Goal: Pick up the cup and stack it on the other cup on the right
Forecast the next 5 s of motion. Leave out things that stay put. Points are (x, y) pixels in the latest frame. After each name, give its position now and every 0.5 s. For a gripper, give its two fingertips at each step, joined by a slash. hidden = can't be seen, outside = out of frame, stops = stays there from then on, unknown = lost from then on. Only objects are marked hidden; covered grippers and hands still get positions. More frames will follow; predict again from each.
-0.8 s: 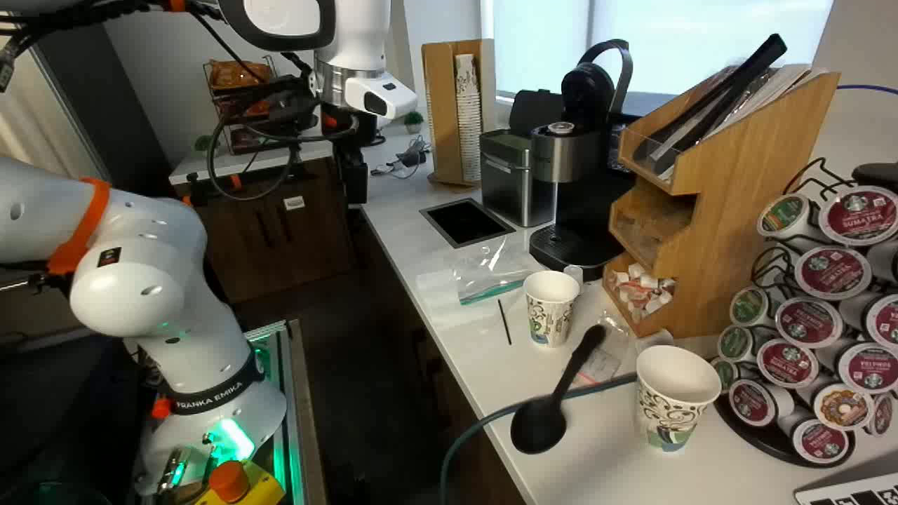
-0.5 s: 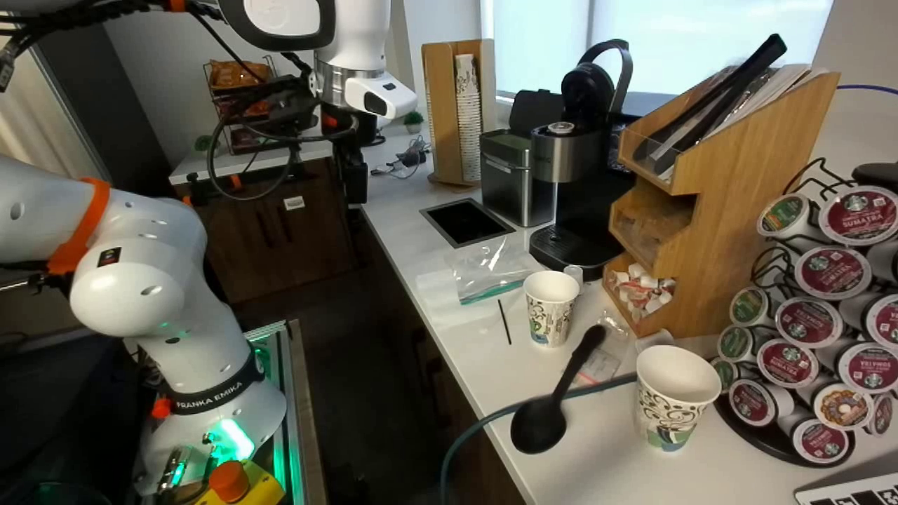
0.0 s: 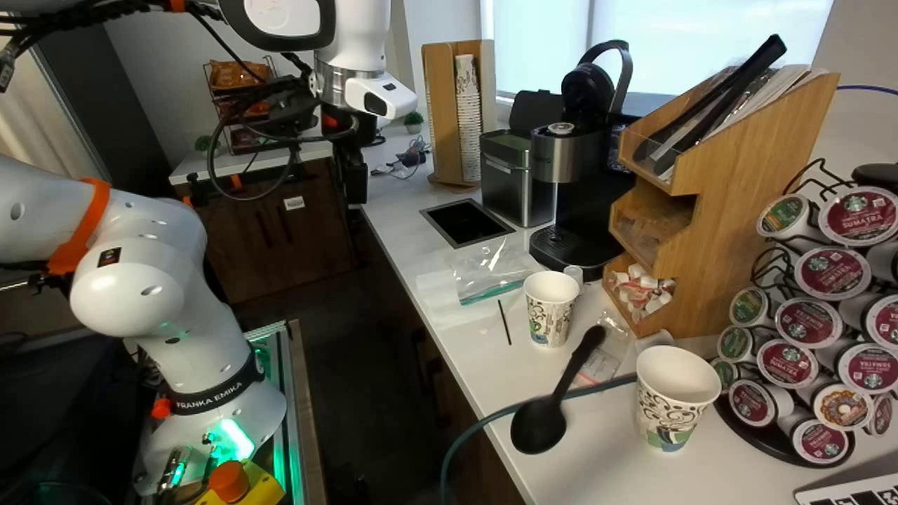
patterned paper cup: (550, 309) (550, 309) (550, 309) (550, 309) (550, 309) (550, 309) (550, 309) (550, 309) (551, 309) (566, 297) (598, 270)
gripper: (353, 220)/(344, 191) (354, 220)/(345, 191) (422, 227)/(418, 195) (446, 251)/(448, 215) (477, 289)/(489, 247) (498, 332)/(517, 293) (530, 325)/(546, 284) (545, 333)/(553, 308) (550, 320)/(554, 301) (553, 308)/(553, 306) (595, 242)/(596, 240)

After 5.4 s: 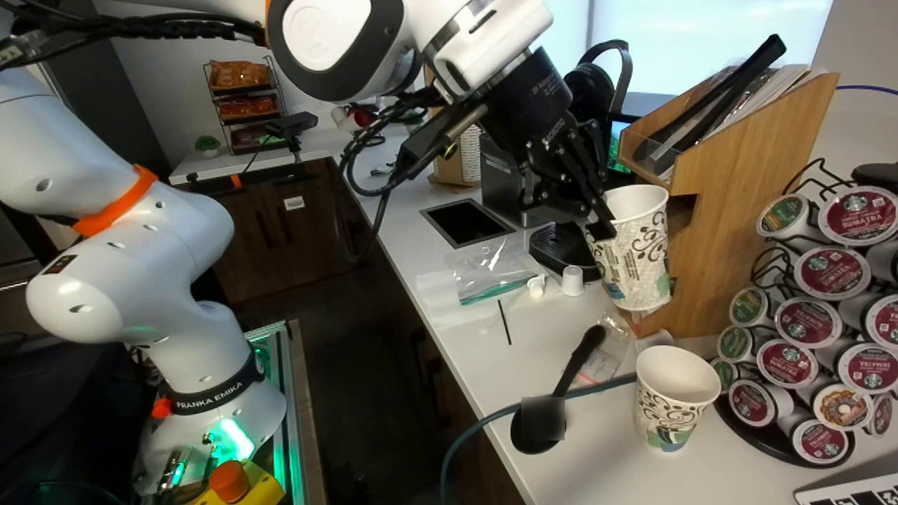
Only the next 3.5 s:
patterned paper cup: (630, 247) (664, 276) (698, 305) (706, 319) (697, 323) (690, 334) (684, 348) (678, 361)
gripper: (608, 236)/(609, 234) (636, 285)/(638, 283) (675, 303)/(678, 301) (675, 319)/(678, 317) (668, 318)/(671, 316) (661, 317)/(663, 315) (658, 323)/(661, 321) (647, 325)/(661, 316)

